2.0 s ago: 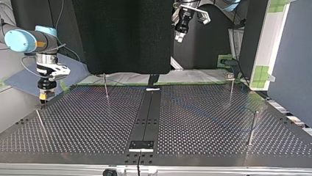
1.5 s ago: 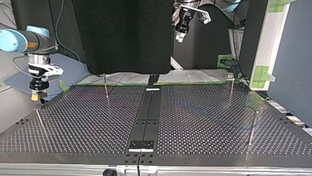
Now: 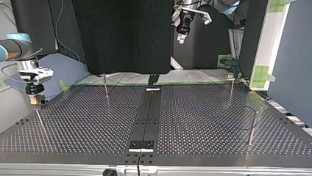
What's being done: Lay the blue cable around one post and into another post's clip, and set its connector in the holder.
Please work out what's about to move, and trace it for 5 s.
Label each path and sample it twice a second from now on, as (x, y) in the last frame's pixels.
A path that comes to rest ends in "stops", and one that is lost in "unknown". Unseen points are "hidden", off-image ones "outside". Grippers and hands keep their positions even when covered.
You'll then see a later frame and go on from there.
robot's right gripper: (38, 99) (39, 101) (39, 103) (40, 102) (39, 103) stops

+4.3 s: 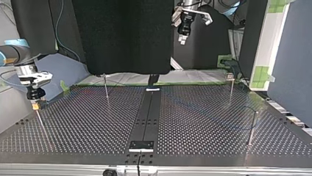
robot's right gripper: (40, 104) (40, 105) (40, 105) (38, 105) (39, 105) (37, 105) (35, 104) (32, 104) (27, 101) (20, 95) (23, 96)

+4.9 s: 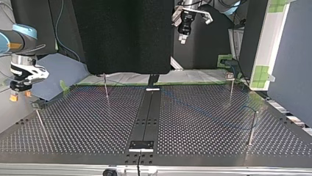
robot's left gripper: (182, 41) (182, 40) (182, 40) (181, 41) (181, 44) (182, 45) (186, 45) stops
robot's right gripper: (20, 96) (35, 89) (64, 83) (88, 83) (110, 78) (125, 72) (138, 61) (138, 58) (141, 58) (144, 55) (144, 55)

